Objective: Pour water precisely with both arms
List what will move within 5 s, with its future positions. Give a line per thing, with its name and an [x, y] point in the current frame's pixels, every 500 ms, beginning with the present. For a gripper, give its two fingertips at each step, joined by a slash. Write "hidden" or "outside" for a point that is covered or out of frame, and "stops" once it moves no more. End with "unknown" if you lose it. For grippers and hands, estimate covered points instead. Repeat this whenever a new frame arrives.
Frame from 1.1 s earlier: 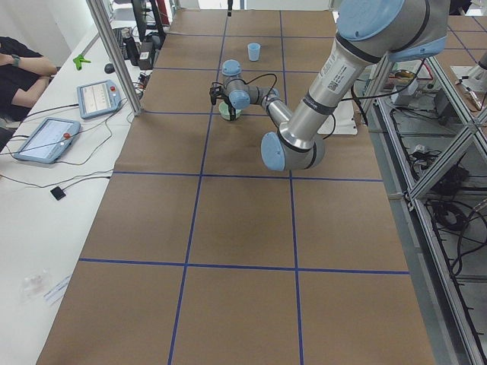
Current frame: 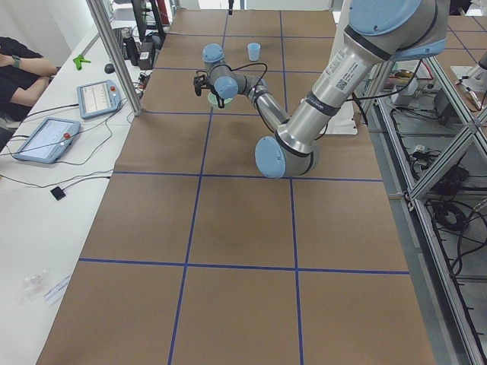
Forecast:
light green bowl: [220, 98] [228, 132] [235, 164] [235, 180] [235, 196] [235, 203] stops
robot's left gripper: [223, 108]/[223, 108] [226, 139]/[226, 139] [236, 176]/[236, 176] [236, 203]/[237, 202] [234, 211]/[234, 210] [234, 216]/[234, 215] [232, 220]/[233, 212] [220, 216]/[222, 195] [203, 198]/[210, 180] [191, 226]/[200, 203] [200, 259]/[207, 232]
robot's right gripper: [231, 15]/[232, 9] [232, 15]/[233, 9] [233, 15]/[233, 10] [233, 15]/[233, 9] [232, 15]/[233, 9] [232, 15]/[233, 9] [231, 15]/[232, 9] [231, 14]/[231, 8] [232, 14]/[232, 8] [238, 11]/[239, 5] [245, 8]/[245, 3]

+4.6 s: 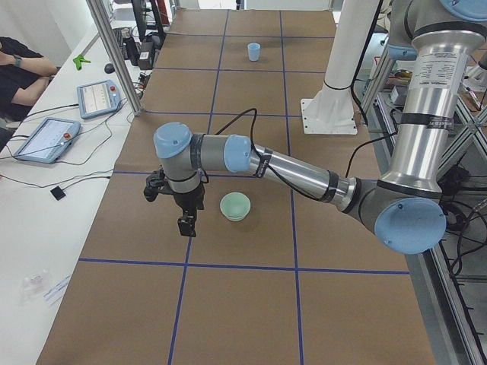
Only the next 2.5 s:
robot's left gripper: [193, 235]/[201, 211] [201, 264]/[208, 237] [203, 267]/[209, 240] [208, 267]/[212, 240] stops
robot's right gripper: [239, 10]/[240, 4] [246, 8]/[246, 3] [246, 7]/[247, 2] stops

